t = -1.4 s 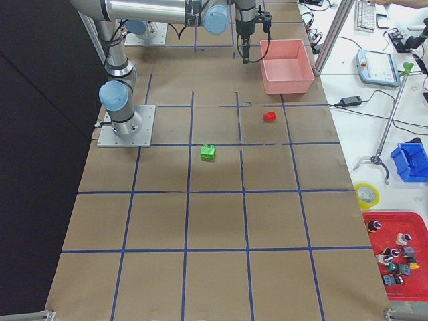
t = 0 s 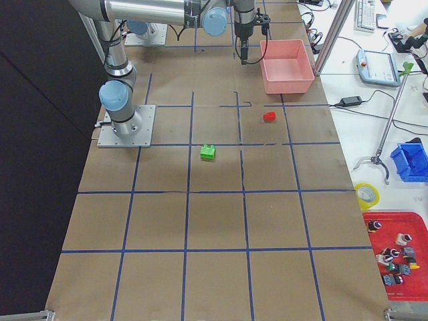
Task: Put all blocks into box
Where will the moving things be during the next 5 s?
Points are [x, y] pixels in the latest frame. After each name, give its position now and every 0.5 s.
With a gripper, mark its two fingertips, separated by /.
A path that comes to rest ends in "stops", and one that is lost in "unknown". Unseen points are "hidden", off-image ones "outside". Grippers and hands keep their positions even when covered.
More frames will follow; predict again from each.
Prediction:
robot's left gripper: outside outside outside outside outside [232, 4]/[227, 9] [230, 10]/[225, 15] [228, 10]/[223, 15] stops
robot's right gripper: [244, 52]/[243, 65] [242, 55]/[242, 68] [242, 58]/[243, 70] [243, 68]/[245, 80] [242, 90]/[246, 104] [232, 115]/[234, 131] [220, 128]/[220, 144] [213, 138]/[210, 154] [211, 143]/[208, 158] [209, 144]/[206, 160] [208, 144]/[205, 160]

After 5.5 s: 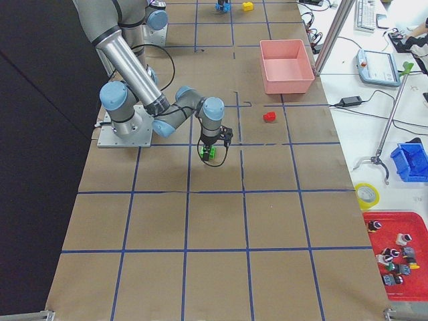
green block: [208, 152] [208, 152] [208, 152] [209, 152] [210, 151] [210, 152] [219, 141] [230, 127] [248, 103] [266, 80] [281, 60]
blue block: [223, 7] hidden hidden hidden [276, 20] [281, 41] [286, 51] [290, 58] stops
robot's left gripper: [227, 7]/[223, 11] outside outside outside [277, 17]/[279, 22] [284, 41]/[288, 46] [286, 48]/[289, 54] [285, 34]/[291, 42] [281, 4]/[286, 12] outside outside
robot's right gripper: [208, 145]/[205, 161] [206, 145]/[203, 160] [206, 145]/[203, 160] [205, 150]/[204, 157] [206, 151]/[205, 154] [207, 149]/[206, 152] [208, 144]/[208, 144] [224, 127]/[224, 127] [249, 86]/[249, 87] [272, 58]/[272, 59] [278, 50]/[279, 55]

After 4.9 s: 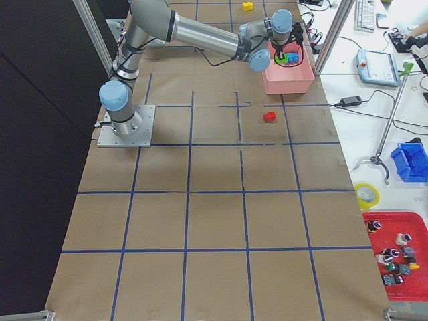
green block: [282, 59] [274, 66] [270, 71] hidden hidden hidden hidden hidden hidden [270, 71] [270, 71]
red block: [270, 116] [270, 116] [270, 116] [270, 116] [270, 116] [270, 116] [270, 116] [271, 113] [275, 107] [278, 97] [275, 68]
yellow block: [247, 6] [247, 6] [247, 6] [247, 6] [247, 6] [248, 6] [248, 6] hidden hidden hidden [280, 7]
robot's left gripper: outside outside outside outside/[253, 4] [247, 3]/[251, 9] [245, 7]/[250, 13] [245, 8]/[249, 13] [247, 5]/[250, 10] outside outside [276, 0]/[278, 4]
robot's right gripper: [278, 51]/[279, 55] [276, 43]/[280, 59] [274, 61]/[281, 76] [272, 87]/[278, 100] [268, 104]/[272, 116] [269, 109]/[272, 122] [269, 112]/[272, 123] [265, 115]/[266, 120] [269, 109]/[270, 114] [274, 92]/[276, 97] [271, 69]/[271, 74]

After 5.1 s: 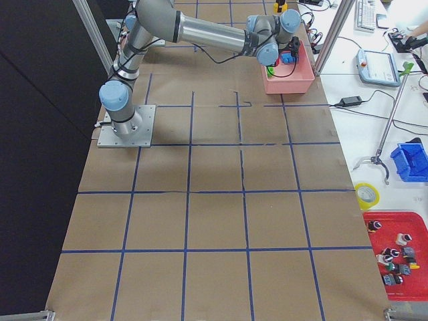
yellow block: [280, 7] hidden hidden hidden hidden [272, 65] stops
robot's left gripper: [277, 6]/[279, 10] [281, 26]/[283, 30] [282, 35]/[285, 40] [283, 43]/[286, 48] [284, 32]/[289, 39] [272, 7]/[275, 14] outside outside stops
robot's right gripper: [269, 64]/[269, 69] [266, 51]/[265, 57] [268, 45]/[266, 61] [270, 52]/[270, 68] [273, 52]/[274, 67] [247, 50]/[247, 65] [226, 43]/[227, 58] [218, 32]/[220, 45] [218, 34]/[219, 47] [216, 41]/[216, 54] [216, 42]/[216, 54]

